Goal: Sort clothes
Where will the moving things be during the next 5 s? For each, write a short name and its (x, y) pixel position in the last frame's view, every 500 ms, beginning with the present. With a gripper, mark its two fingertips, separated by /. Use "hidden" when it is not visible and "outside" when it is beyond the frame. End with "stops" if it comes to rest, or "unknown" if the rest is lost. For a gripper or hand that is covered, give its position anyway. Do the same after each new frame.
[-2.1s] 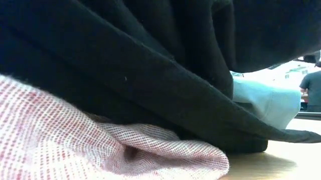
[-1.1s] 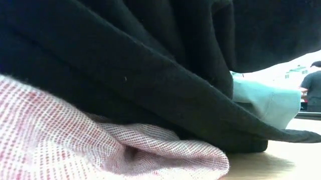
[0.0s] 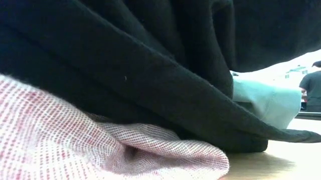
light blue garment: (256, 104) (256, 104) (258, 108) (261, 112) (250, 109) (243, 107) (243, 107) (243, 107) (243, 107) (243, 107) hidden

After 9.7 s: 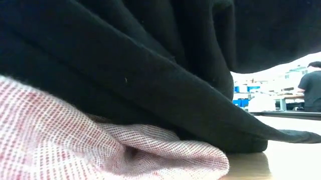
black garment: (155, 64) (155, 64) (155, 64) (158, 65) (160, 66) (180, 69) (165, 70) (158, 68) (149, 45) (150, 52) (150, 54)
pink checked garment: (86, 142) (86, 142) (86, 142) (86, 142) (86, 141) (81, 129) (79, 113) (82, 113) (89, 105) stops
left gripper: outside outside outside outside outside outside outside outside outside (161, 25)/(165, 24) (164, 38)/(170, 36)
right gripper: outside outside outside outside outside outside (306, 60)/(316, 75) (285, 61)/(297, 76) (260, 64)/(275, 78) (256, 63)/(271, 77) (252, 57)/(268, 73)

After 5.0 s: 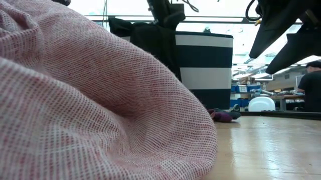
black garment: (150, 54) (150, 54) (150, 54) (150, 54) (150, 54) (153, 54) (167, 55) (175, 45) (176, 35) (163, 27) (155, 35)
left gripper: (164, 38)/(170, 36) (159, 25)/(167, 21) (155, 11)/(164, 6) (131, 38)/(147, 30) (123, 55)/(138, 51) (135, 56)/(141, 55) (172, 36)/(175, 35) (169, 15)/(172, 14) (168, 3)/(171, 1) outside (159, 27)/(161, 26)
right gripper: (252, 57)/(268, 73) (255, 53)/(270, 71) (259, 49)/(272, 68) (275, 35)/(287, 60) (279, 19)/(291, 50) (265, 24)/(278, 53) (251, 31)/(264, 57) (245, 31)/(258, 55) (236, 30)/(250, 54) (224, 31)/(238, 54) (214, 34)/(229, 55)

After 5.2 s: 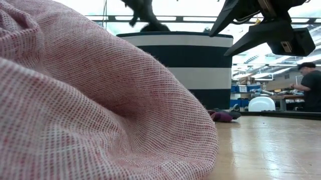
left gripper: (159, 27)/(161, 26) (158, 44)/(161, 42) (154, 36)/(173, 32) (143, 23)/(148, 17) outside outside outside outside outside outside outside
right gripper: (210, 36)/(225, 55) (206, 34)/(223, 53) (209, 39)/(224, 57) (209, 42)/(217, 62) (190, 26)/(195, 47) (175, 0)/(181, 26) (166, 14)/(174, 37) (169, 16)/(177, 39) (171, 17)/(179, 40) (175, 14)/(183, 38) (178, 13)/(186, 37)

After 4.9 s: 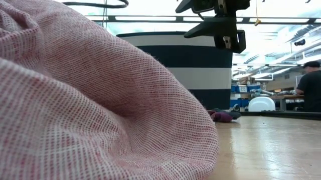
right gripper: (177, 12)/(185, 37) (183, 18)/(191, 41) (190, 25)/(197, 46) (197, 31)/(203, 51) (198, 34)/(204, 52) (197, 35)/(204, 53) (192, 33)/(199, 51) (187, 30)/(195, 49) (184, 28)/(191, 47) (188, 23)/(195, 44) (189, 20)/(196, 44)

